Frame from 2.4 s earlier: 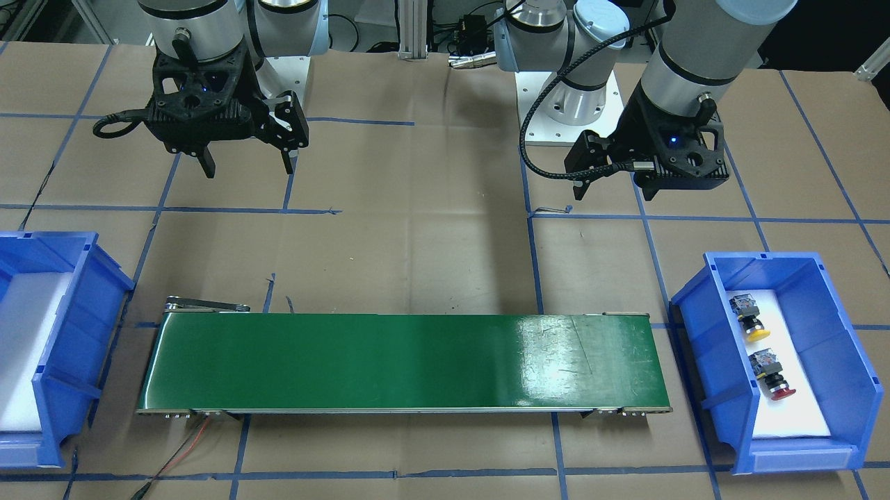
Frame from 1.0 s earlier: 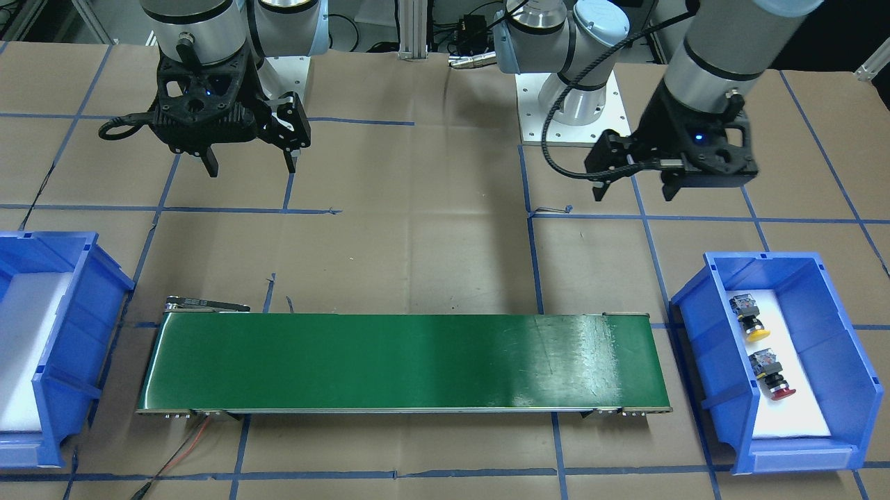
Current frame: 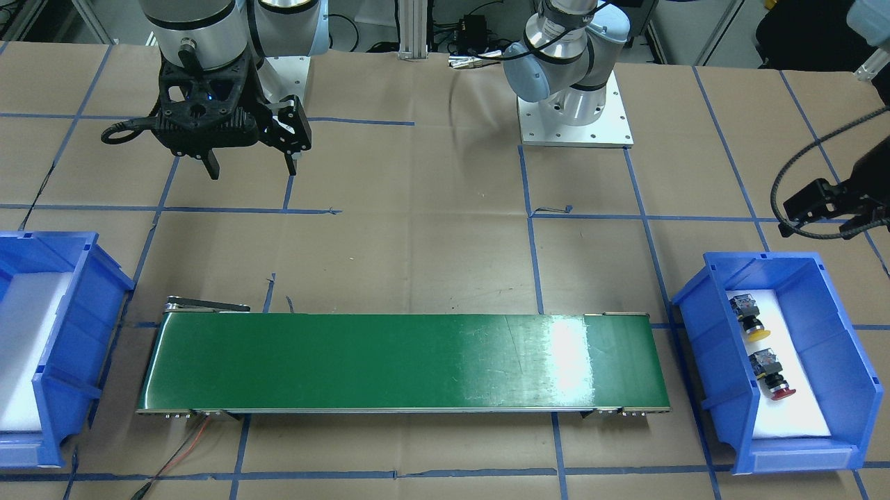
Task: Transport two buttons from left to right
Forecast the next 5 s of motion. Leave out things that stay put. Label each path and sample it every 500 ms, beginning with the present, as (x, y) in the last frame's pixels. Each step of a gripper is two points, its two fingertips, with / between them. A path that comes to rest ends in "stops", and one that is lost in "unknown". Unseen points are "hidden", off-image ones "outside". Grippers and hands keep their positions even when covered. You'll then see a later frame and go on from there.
yellow push button: (750, 318) (750, 318) (750, 318) (752, 318) (759, 318) (766, 318) (798, 301) (827, 281) (740, 304) (654, 328) (586, 346)
robot's left gripper: (838, 236)/(782, 234) (831, 275)/(779, 273) (806, 305)/(757, 304) (777, 316)/(730, 315) (768, 322)/(723, 320) (760, 325)/(740, 325) (798, 313)/(776, 313) (837, 286)/(813, 286) (785, 301)/(759, 298) (669, 322)/(644, 321) (582, 349)/(558, 349)

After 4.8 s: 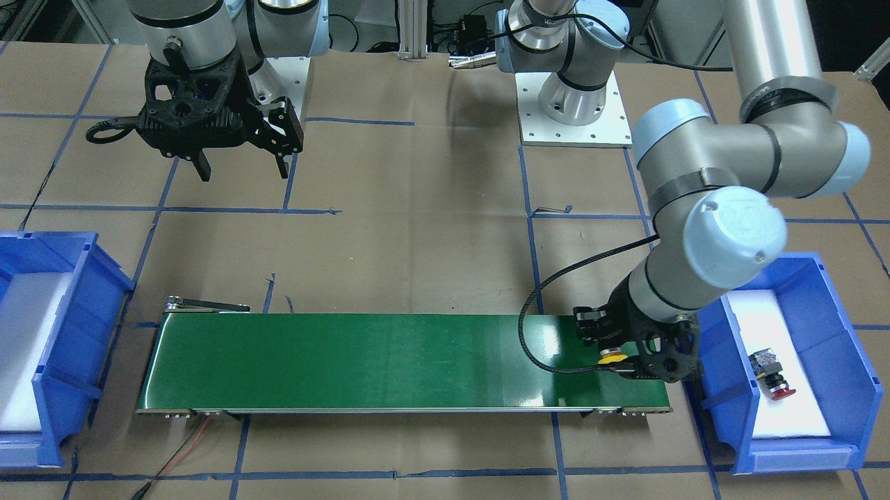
yellow push button: (608, 340) (564, 352) (556, 358) (545, 359) (531, 358) (516, 358) (501, 358) (486, 358) (472, 358) (455, 358) (441, 358)
robot's left gripper: (614, 339)/(589, 339) (570, 355)/(546, 354) (568, 360)/(544, 359) (600, 354)/(543, 352) (650, 320)/(586, 318) (711, 317)/(647, 316) (815, 314)/(755, 317) (855, 332)/(797, 334) (843, 356)/(788, 359) (818, 374)/(766, 375) (800, 378)/(750, 380)

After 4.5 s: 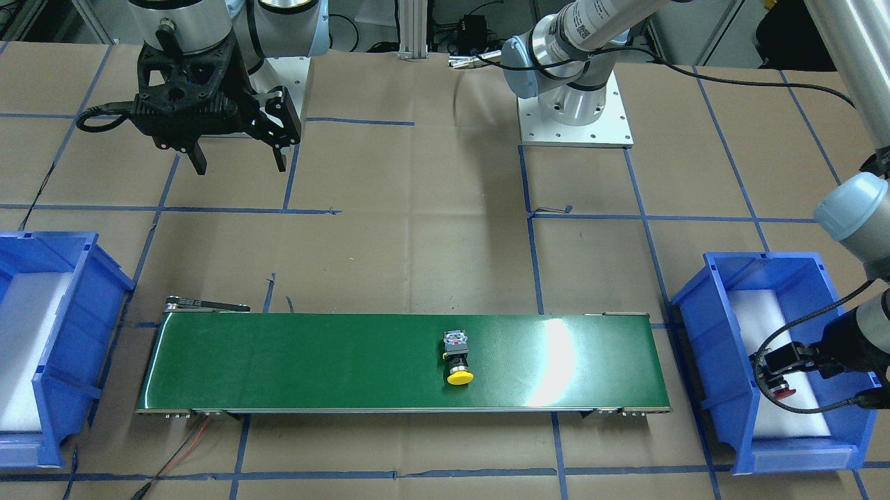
yellow push button: (456, 358) (442, 358) (428, 358) (414, 358) (399, 358) (384, 358) (369, 358) (353, 358) (337, 358) (323, 358) (308, 358)
red push button: (772, 374) (775, 374) (778, 375) (781, 375) (785, 376) (799, 358) (821, 325) (790, 304) (693, 302) (637, 307) (600, 340)
robot's left gripper: (820, 373)/(768, 375) (801, 378)/(751, 380) (801, 375)/(757, 378) (796, 376)/(758, 380) (784, 379)/(763, 380) (803, 369)/(782, 370) (837, 320)/(814, 321) (803, 318)/(778, 316) (700, 310)/(674, 307) (642, 301)/(617, 298) (608, 339)/(585, 336)
robot's right gripper: (281, 168)/(208, 171) (281, 168)/(208, 171) (281, 168)/(208, 171) (281, 168)/(208, 170) (281, 167)/(208, 170) (281, 167)/(208, 170) (282, 168)/(209, 171) (285, 174)/(214, 177) (288, 220)/(217, 222) (294, 271)/(226, 274) (305, 335)/(241, 339)

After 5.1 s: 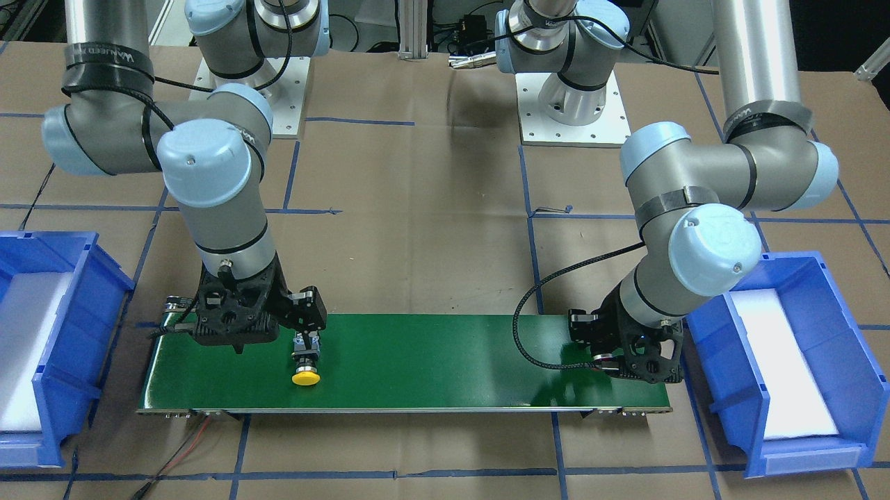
yellow push button: (306, 358) (291, 358) (277, 358) (195, 343) (106, 327) hidden hidden hidden (39, 308) (47, 312) (47, 312)
red push button: (595, 344) (584, 349) (573, 354) (558, 354) (544, 354) (530, 354) (517, 354) (503, 354) (489, 354) (475, 354) (461, 354)
robot's left gripper: (605, 344)/(582, 341) (597, 354)/(573, 352) (632, 351)/(575, 345) (652, 311)/(589, 304) (656, 225)/(591, 217) (642, 194)/(579, 187) (636, 197)/(572, 189) (644, 196)/(579, 188) stops
robot's right gripper: (306, 341)/(243, 345) (310, 363)/(250, 367) (306, 364)/(259, 366) (280, 356)/(253, 357) (182, 339)/(152, 337) (5, 316)/outside outside (35, 322)/(7, 324) (53, 318)/(28, 319) (59, 321)/(28, 323) (44, 318)/outside

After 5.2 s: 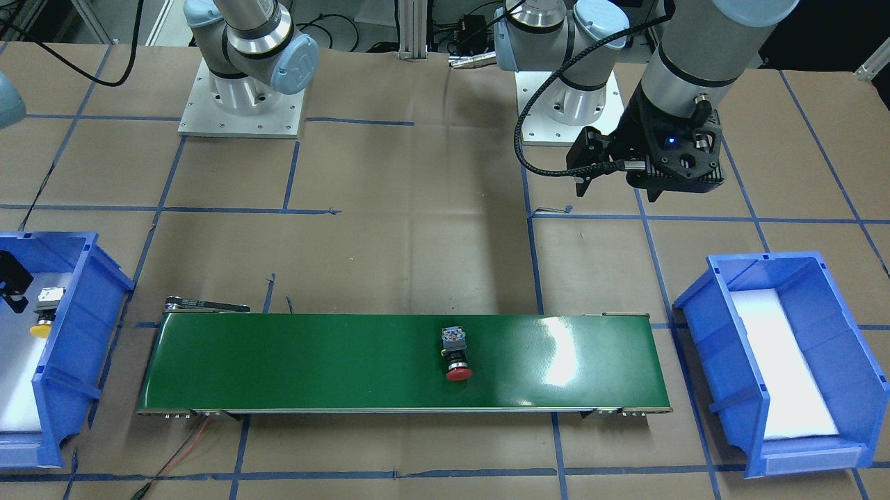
red push button: (455, 354) (441, 354) (428, 354) (414, 354) (401, 354) (388, 354) (374, 354) (361, 354) (346, 354) (332, 354) (317, 354)
robot's right gripper: (20, 310)/outside (32, 287)/outside (144, 261)/(73, 257) (211, 252)/(137, 245) (220, 253)/(148, 246) (222, 256)/(150, 248) (224, 259)/(153, 252) (228, 265)/(159, 258) (251, 285)/(186, 280) (275, 326)/(214, 323) (295, 334)/(236, 334)

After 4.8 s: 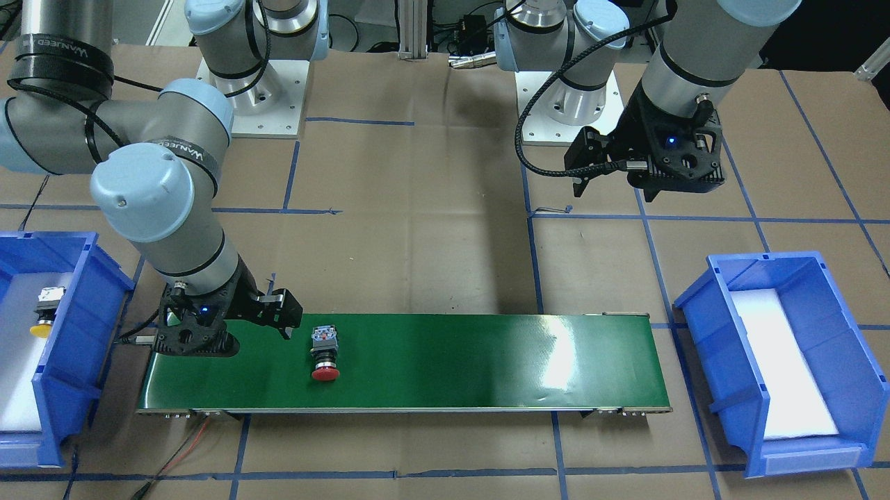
red push button: (324, 354) (310, 354) (295, 354) (280, 356) (231, 362) (193, 367) hidden hidden hidden hidden hidden
robot's right gripper: (286, 332)/(226, 331) (304, 334)/(245, 334) (310, 336)/(254, 336) (311, 340)/(261, 340) (293, 345)/(266, 346) (187, 354)/(158, 354) (6, 355)/outside outside (4, 366)/outside (26, 370)/outside (30, 369)/(1, 372)

